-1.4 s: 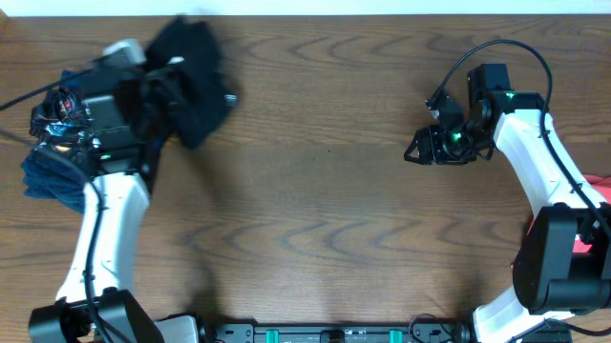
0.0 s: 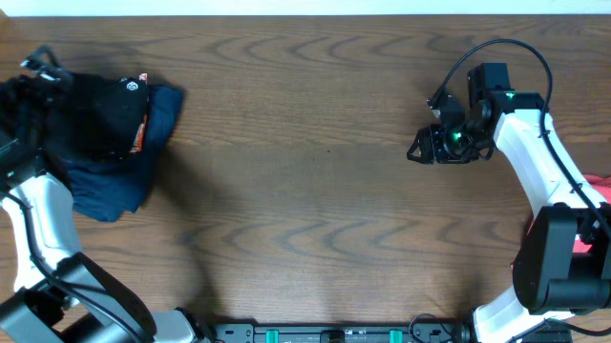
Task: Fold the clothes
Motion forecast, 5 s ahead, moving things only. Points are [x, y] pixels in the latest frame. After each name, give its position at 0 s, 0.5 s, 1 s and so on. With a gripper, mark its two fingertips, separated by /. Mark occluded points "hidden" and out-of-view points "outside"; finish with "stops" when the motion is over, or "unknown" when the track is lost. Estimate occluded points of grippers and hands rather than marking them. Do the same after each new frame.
robot's left gripper: [18, 78]/[50, 49] [80, 137]/[103, 105] [76, 107]/[102, 80] [159, 111]/[197, 97] [161, 186]/[208, 172] [105, 209]/[175, 204] [102, 231]/[173, 225] [123, 260]/[187, 254] [128, 270]/[191, 264] stops
robot's right gripper: [409, 156]/[428, 156] [410, 156]/[429, 157] [409, 157]/[429, 158] [403, 140]/[441, 139] [458, 121]/[505, 128] [486, 174]/[546, 183] [474, 235]/[531, 247] [477, 230]/[535, 241] [461, 200]/[517, 200] [450, 190]/[504, 185] [446, 194]/[500, 188]

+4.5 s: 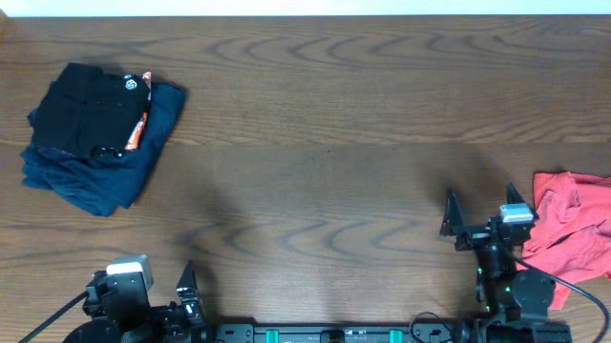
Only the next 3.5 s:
robot's left gripper: [128, 270]/[191, 264] [128, 270]/[191, 264] [128, 270]/[191, 264] [128, 270]/[191, 264] [126, 252]/[189, 246] [148, 216]/[203, 212] [157, 196]/[208, 192] [156, 196]/[207, 192]

